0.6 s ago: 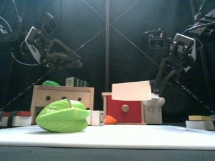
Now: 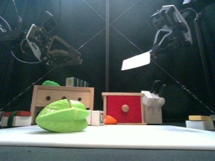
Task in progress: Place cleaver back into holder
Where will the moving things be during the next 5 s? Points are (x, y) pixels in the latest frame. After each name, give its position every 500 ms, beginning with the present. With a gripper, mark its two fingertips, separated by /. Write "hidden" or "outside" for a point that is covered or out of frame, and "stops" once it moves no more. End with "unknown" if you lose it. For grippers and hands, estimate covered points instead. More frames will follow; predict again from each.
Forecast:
toy cleaver with white blade: (141, 59) (151, 68) (161, 77) (160, 77) (160, 78) (156, 73) (153, 68) (152, 75) (152, 76) (151, 77) (151, 78)
robot's left gripper: (77, 56)/(74, 48) (75, 56)/(72, 47) (74, 55)/(71, 46) (73, 57)/(70, 48) (73, 58)/(70, 49) (73, 58)/(70, 50) (71, 60)/(68, 51) (70, 61)/(67, 53) (70, 62)/(67, 53) stops
robot's right gripper: (159, 47)/(162, 51) (164, 56)/(168, 58) (168, 65)/(171, 67) (164, 65)/(168, 67) (162, 64)/(166, 66) (159, 54)/(162, 55) (153, 57)/(156, 58) (152, 63)/(155, 63) (151, 62)/(155, 63) (150, 63)/(154, 64) (152, 65)/(156, 66)

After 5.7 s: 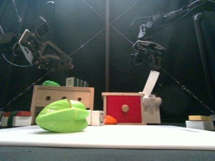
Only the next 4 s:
toy cleaver with white blade: (152, 80) (150, 80) (149, 81) (148, 82) (146, 82) (144, 83) (143, 85) (142, 89) (139, 94)
robot's right gripper: (152, 66)/(155, 66) (149, 65)/(154, 66) (149, 67)/(153, 68) (146, 68)/(152, 70) (142, 68)/(148, 70) (140, 71)/(146, 72) (140, 72)/(146, 73) (136, 71)/(147, 74) (140, 57)/(150, 64)

